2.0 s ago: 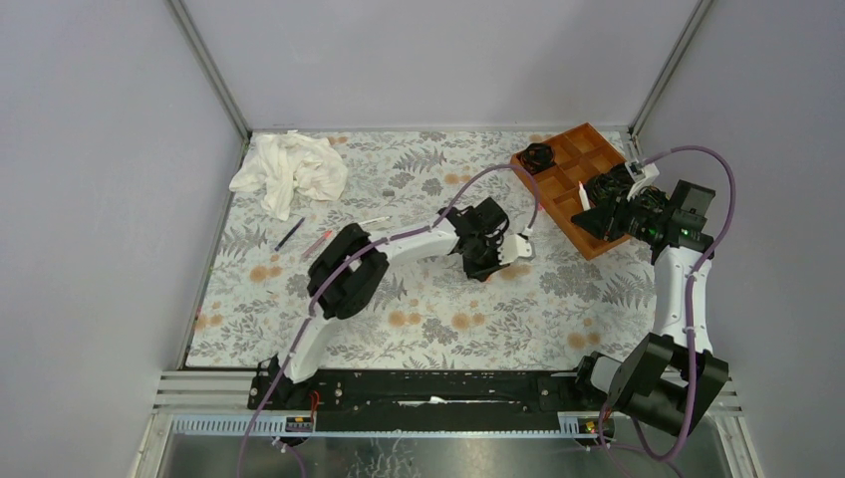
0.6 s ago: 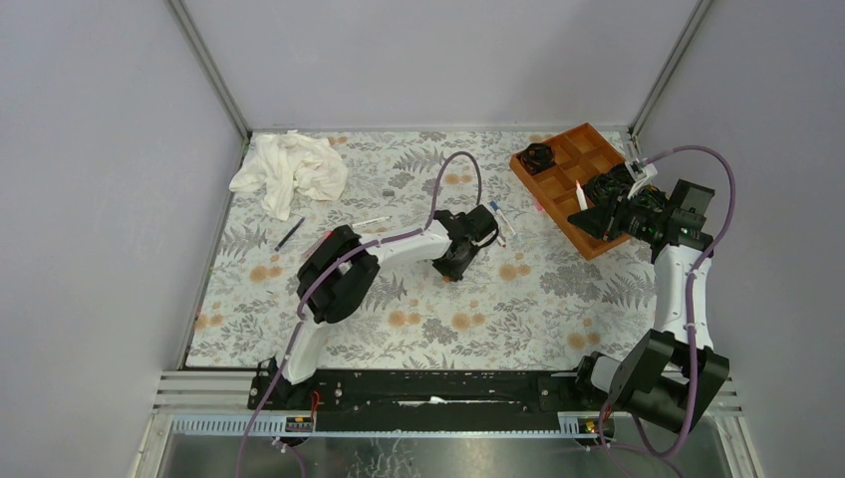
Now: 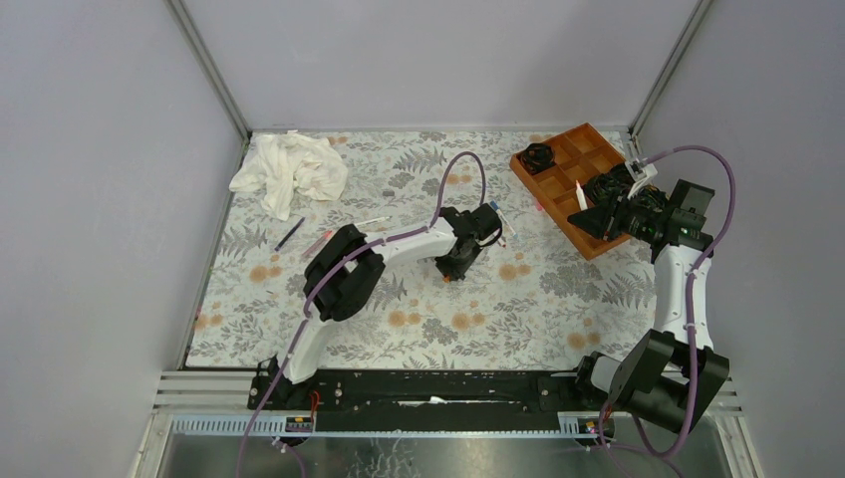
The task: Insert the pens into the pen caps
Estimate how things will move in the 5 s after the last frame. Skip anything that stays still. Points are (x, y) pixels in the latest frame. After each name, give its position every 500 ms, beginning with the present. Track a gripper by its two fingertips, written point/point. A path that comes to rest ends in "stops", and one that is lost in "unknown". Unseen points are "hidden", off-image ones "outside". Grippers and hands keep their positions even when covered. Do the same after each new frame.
white marker pen: (585, 202) (565, 210) (515, 231) (479, 253) (470, 255) stops
orange pen cap: (446, 279) (446, 279) hidden (433, 244) (443, 236) (448, 235) stops
robot's left gripper: (444, 278)/(445, 278) (440, 276)/(440, 276) (434, 262)/(434, 262) (428, 236)/(428, 236) (441, 227)/(441, 227) stops
robot's right gripper: (569, 217)/(571, 216) (559, 219)/(561, 217) (499, 249)/(499, 248) (467, 269)/(468, 268) (460, 275)/(461, 274) stops

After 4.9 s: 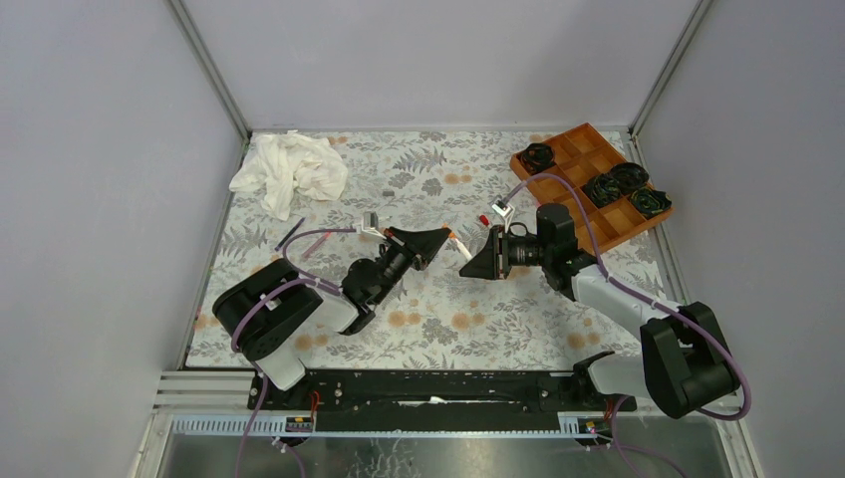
orange pen cap: (452, 235) (454, 235) (458, 234) (463, 230) (466, 231) stops
robot's left gripper: (448, 227)/(448, 227) (449, 228)/(449, 228) (458, 232)/(458, 232) (466, 232)/(466, 232) (469, 233)/(469, 233) (470, 233)/(470, 233) (472, 230)/(472, 230) (474, 241)/(476, 241) (457, 243)/(470, 248) (459, 217)/(470, 225) (472, 219)/(478, 225)

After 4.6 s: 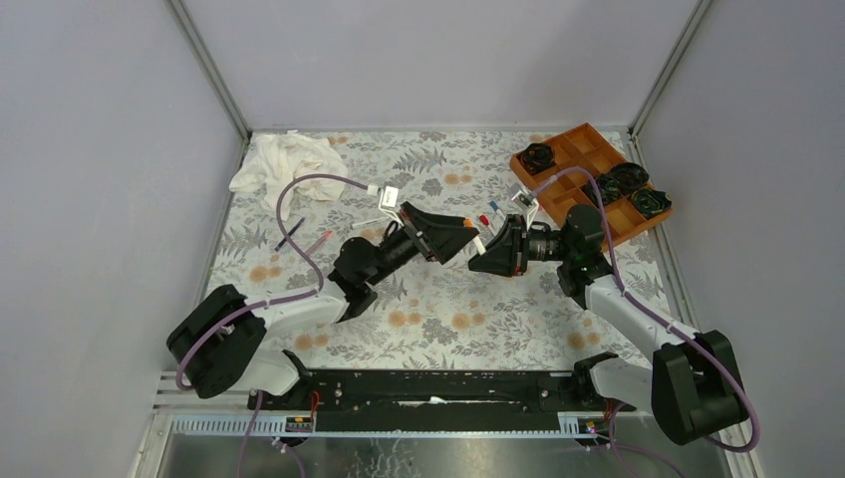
white marker pen: (482, 247) (482, 249) (482, 252) (483, 254) (489, 257) (494, 264) (497, 273) (499, 283) (500, 290) stops
orange pen cap: (469, 224) (470, 229) (472, 233) (475, 235) hidden hidden (494, 257) hidden hidden (495, 275) (492, 272)
robot's left gripper: (466, 218)/(476, 226) (472, 216)/(477, 221) (478, 217)/(479, 218) (483, 221)/(483, 221) (493, 227)/(493, 227) (503, 236)/(503, 236) (503, 245)/(503, 245) (506, 261)/(506, 261) stops
robot's right gripper: (469, 265)/(468, 262) (468, 266)/(467, 263) (467, 267)/(467, 264) (468, 269)/(468, 267) (477, 271)/(478, 268) (481, 278)/(482, 276) (482, 286)/(482, 284) (486, 300)/(487, 298) stops

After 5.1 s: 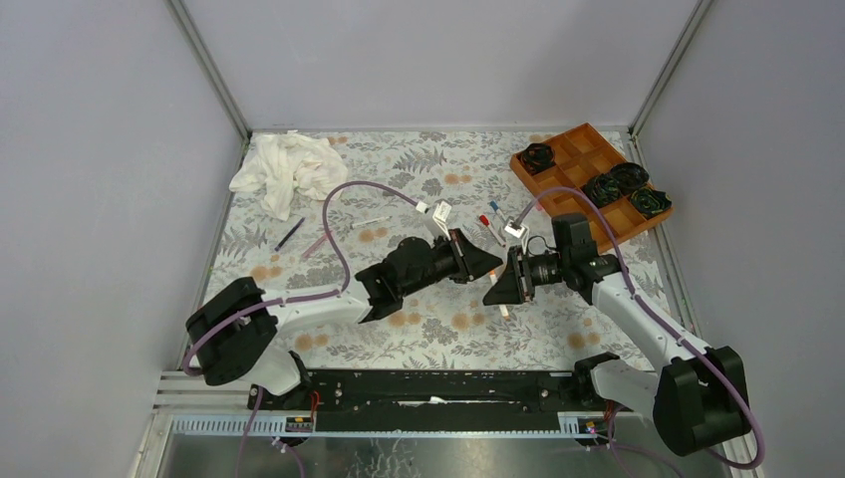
white marker pen: (499, 294) (498, 273) (498, 254) (498, 238) (495, 235) (490, 238) stops
orange pen cap: (491, 272) (491, 249) (491, 232) hidden hidden (474, 224) stops
robot's left gripper: (502, 265)/(503, 265) (479, 273)/(496, 270) (451, 279)/(466, 290) (417, 269)/(440, 279) (395, 270)/(419, 278) (398, 270)/(424, 278) (396, 248)/(422, 254) (387, 204)/(419, 215) (352, 211)/(384, 224) (333, 214)/(365, 227) (329, 219)/(361, 231)
robot's right gripper: (483, 297)/(483, 296) (481, 283)/(482, 281) (482, 257)/(483, 254) (495, 231)/(498, 230) (485, 241)/(488, 239) (485, 243)/(491, 239) (487, 225)/(494, 220) (496, 230)/(508, 209) (493, 266)/(503, 233) (498, 282)/(504, 245) (500, 288)/(504, 251)

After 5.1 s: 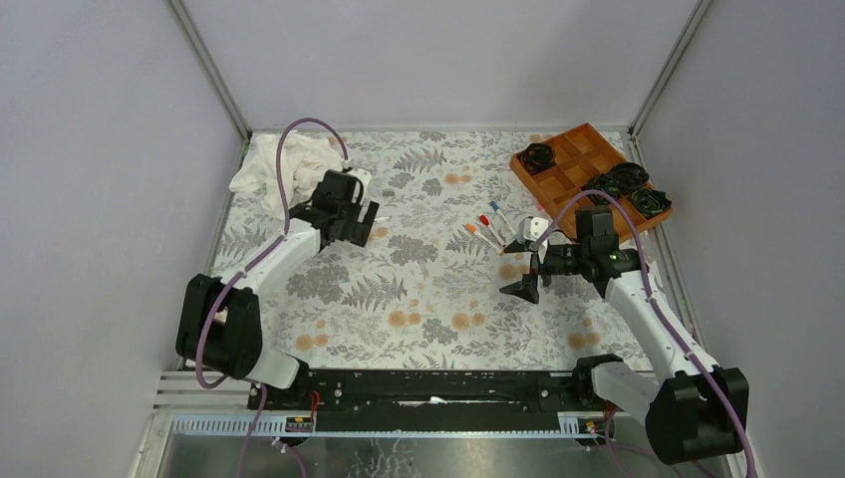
thin pink pen: hidden (316, 244) (316, 244) (323, 247) (345, 256) (377, 269) (446, 298) (457, 308) (460, 312) stops
robot's left gripper: (327, 221)/(358, 232) (312, 231)/(334, 235) (312, 237)/(333, 241) (317, 241)/(332, 243) (325, 242)/(325, 242) (375, 263)/(375, 263) (449, 296)/(449, 296) (468, 302)/(468, 302) (469, 303)/(469, 303) (467, 305)/(469, 305) (452, 320)/(458, 323)
robot's right gripper: (500, 288)/(504, 252) (500, 287)/(504, 250) (500, 287)/(504, 250) (499, 288)/(503, 251) (499, 290)/(502, 253) (498, 302)/(495, 263) (486, 311)/(472, 272) (477, 311)/(463, 283) (472, 306)/(466, 295) (469, 303)/(469, 302) (471, 311)/(470, 310)

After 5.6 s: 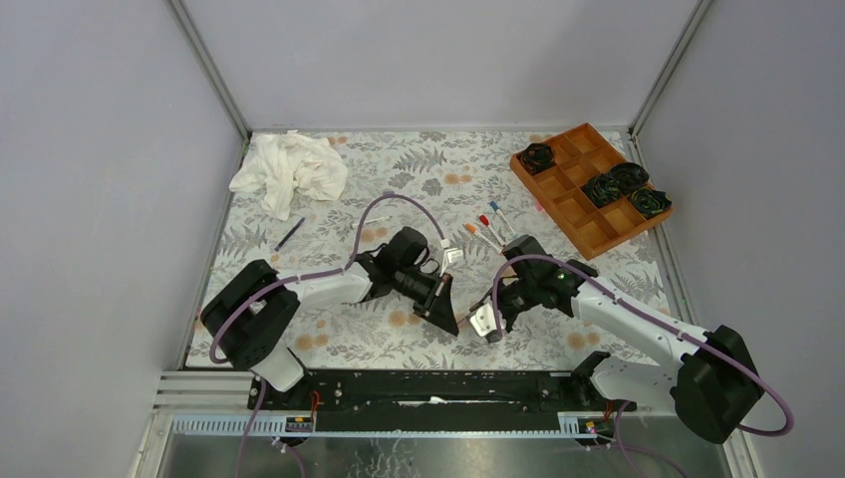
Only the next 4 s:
thin pink pen: (467, 316) (463, 314) (455, 311) (452, 303) (441, 294) (447, 279) (460, 261) (469, 252) (475, 249)
robot's left gripper: (459, 331)/(459, 331) (451, 334)/(451, 334) (447, 330)/(447, 330) (448, 325)/(448, 325) (438, 322)/(438, 322) (430, 294)/(430, 294) (465, 286)/(465, 286) (481, 270)/(481, 270) (486, 268)/(486, 268)
robot's right gripper: (472, 314)/(471, 312) (468, 317)/(461, 303) (466, 315)/(458, 299) (463, 301)/(458, 286) (460, 279)/(455, 265) (462, 273)/(457, 262) (462, 258)/(456, 250) stops

